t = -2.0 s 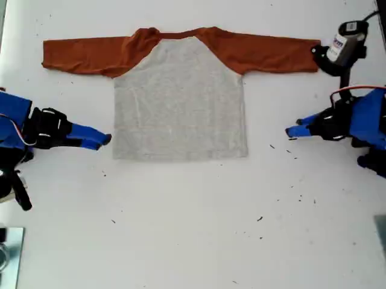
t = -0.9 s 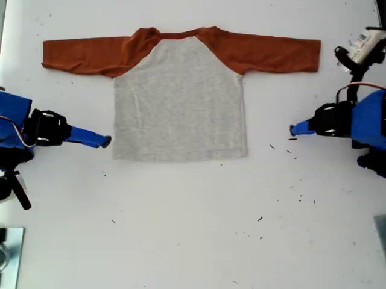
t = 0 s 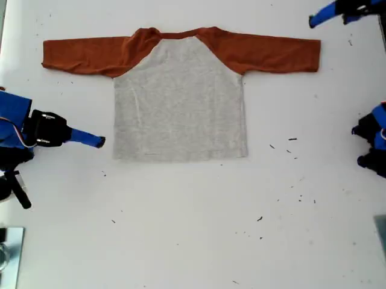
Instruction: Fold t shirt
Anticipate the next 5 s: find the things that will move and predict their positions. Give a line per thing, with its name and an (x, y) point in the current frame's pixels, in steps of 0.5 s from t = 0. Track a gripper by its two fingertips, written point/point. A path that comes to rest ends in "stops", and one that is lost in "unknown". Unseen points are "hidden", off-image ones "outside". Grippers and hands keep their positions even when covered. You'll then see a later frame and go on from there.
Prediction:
gray and rust t-shirt: (180, 87) (181, 86) (195, 81) (189, 83) (183, 85) (180, 87) (180, 87) (180, 87) (180, 87) (179, 86) (187, 92)
robot's left gripper: (101, 146)/(101, 146) (102, 140)/(102, 140) (102, 141)/(102, 141) (101, 143)/(101, 143) (101, 143)/(102, 143) (101, 145)/(101, 145) (83, 111)/(83, 111) (62, 51)/(73, 39) (54, 55)/(68, 38) (68, 70)/(73, 65) (150, 44)/(152, 43)
robot's right gripper: (348, 10)/(322, 12) (324, 43)/(314, 44) (337, 13)/(333, 13) (203, 50)/(191, 56) (271, 51)/(262, 53) (304, 117)/(302, 117) (299, 115)/(297, 115) stops

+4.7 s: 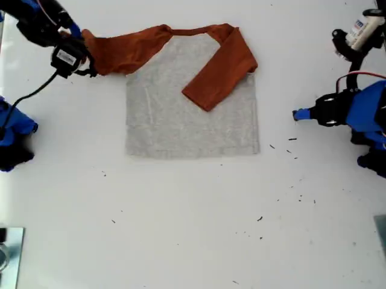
gray and rust t-shirt: (179, 86) (194, 96) (195, 97) (195, 97) (195, 97) (195, 97) (195, 97) (196, 101) (201, 124) (196, 100) (195, 92)
robot's left gripper: (85, 44)/(86, 44) (200, 66)/(217, 66) (121, 74)/(126, 73) (96, 118)/(96, 118) (113, 114)/(127, 112) (128, 146)/(144, 145) (129, 147)/(140, 147) (142, 154)/(142, 154) (141, 192)/(141, 192) (105, 48)/(121, 39) (114, 125)/(119, 123)
robot's right gripper: (299, 115)/(297, 116) (299, 116)/(297, 116) (299, 115)/(297, 116) (299, 116)/(297, 116) (296, 100)/(279, 102) (264, 129)/(244, 134) (257, 137)/(242, 140) (251, 138)/(248, 139) (255, 159)/(253, 160) (303, 34)/(282, 27) (301, 112)/(286, 111)

